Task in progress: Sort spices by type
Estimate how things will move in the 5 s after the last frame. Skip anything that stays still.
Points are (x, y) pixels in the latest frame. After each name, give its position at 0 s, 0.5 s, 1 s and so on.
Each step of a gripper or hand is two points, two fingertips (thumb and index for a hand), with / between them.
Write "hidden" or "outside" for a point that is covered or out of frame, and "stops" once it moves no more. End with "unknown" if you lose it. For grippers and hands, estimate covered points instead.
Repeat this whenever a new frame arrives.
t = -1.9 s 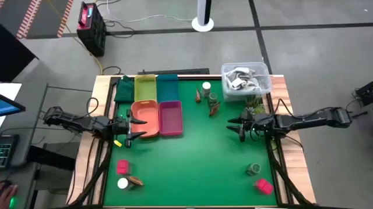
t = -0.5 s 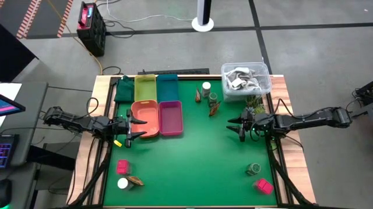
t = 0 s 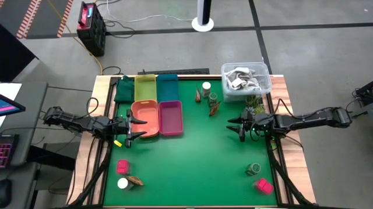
robot's left gripper: (148, 125)/(147, 133) (148, 125)/(147, 133) (145, 115)/(145, 123) (147, 110)/(150, 117) (150, 106)/(153, 114) (148, 108)/(151, 115) (145, 108)/(148, 116) (144, 103)/(148, 110) (151, 106)/(154, 113) (157, 99)/(161, 107) (150, 95)/(154, 102)
robot's right gripper: (226, 126)/(228, 120) (226, 126)/(228, 120) (226, 124)/(227, 119) (226, 127)/(226, 121) (218, 122)/(218, 113) (214, 110)/(212, 101) (214, 108)/(213, 106) (202, 105)/(202, 105) (184, 105)/(184, 105) (175, 104)/(175, 104) (172, 109)/(172, 109)

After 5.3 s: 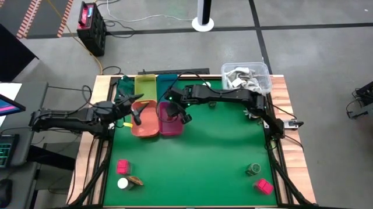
hand on the right: outside outside outside outside outside outside outside outside outside (220, 208)/(224, 202) (212, 208)/(217, 200)
robot's right gripper: (172, 110)/(172, 109) (171, 109)/(170, 108) (172, 113)/(168, 109) (176, 109)/(170, 101) (193, 83)/(198, 75) (195, 87)/(200, 80) (196, 89)/(200, 84) (196, 90)/(199, 85) (202, 95)/(198, 89) (202, 93)/(197, 89) (198, 94)/(195, 92)

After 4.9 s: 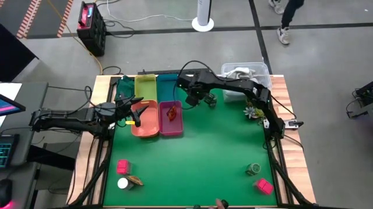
hand on the right: (212, 208)/(217, 200) (212, 208)/(216, 203) outside outside outside outside outside outside outside (225, 207)/(232, 195) (223, 207)/(229, 195)
robot's right gripper: (198, 94)/(194, 91) (197, 95)/(197, 95) (185, 106)/(185, 106) (177, 110)/(177, 110) (175, 118)/(175, 118) (173, 120)/(171, 119) (174, 120)/(167, 116) (185, 110)/(181, 105) (200, 85)/(202, 78) (204, 88)/(207, 79) (204, 88)/(207, 80)

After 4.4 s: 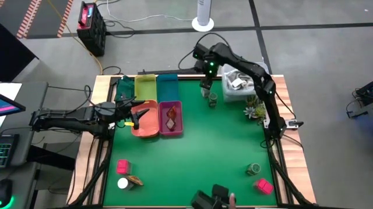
white-lidded spice jar: (206, 89) (206, 89) (206, 89) (206, 89) (206, 89) hidden hidden (167, 87) (167, 87) (169, 89) (169, 91)
hand on the right: (225, 207)/(233, 194) (223, 207)/(230, 195) (222, 207)/(227, 195) (220, 208)/(225, 195) (220, 208)/(225, 196) outside outside outside outside (182, 208)/(185, 202) (180, 208)/(182, 199)
robot's right gripper: (205, 86)/(208, 78) (203, 88)/(207, 79) (205, 90)/(207, 82) (205, 91)/(205, 82) (207, 93)/(206, 85) (203, 94)/(202, 87) (187, 92)/(185, 84) (175, 87)/(173, 78) (169, 86)/(168, 78) (172, 89)/(171, 82) (171, 92)/(170, 84)

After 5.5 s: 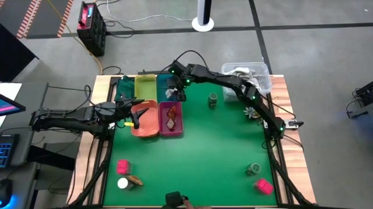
robot's right gripper: (173, 93)/(172, 86) (173, 93)/(173, 86) (174, 94)/(173, 86) (173, 93)/(171, 82) (194, 99)/(195, 89) (201, 96)/(203, 87) (195, 93)/(197, 83) (202, 82)/(206, 71) (206, 91)/(210, 79) (209, 86)/(213, 74) (241, 73)/(248, 62)

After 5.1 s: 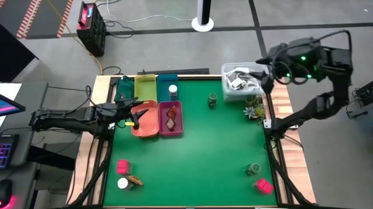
robot's left gripper: (145, 102)/(148, 109) (145, 102)/(148, 109) (145, 102)/(148, 109) (145, 102)/(148, 109) (144, 103)/(148, 109) (145, 102)/(149, 108) (145, 104)/(149, 109) (148, 109)/(151, 115) (152, 111)/(154, 118) stops
robot's right gripper: (246, 74)/(252, 63) (248, 85)/(255, 74) (249, 97)/(254, 88) (243, 109)/(248, 100) (239, 142)/(241, 131) (251, 160)/(254, 149) (254, 171)/(256, 159) (260, 172)/(262, 160) (256, 171)/(259, 160) stops

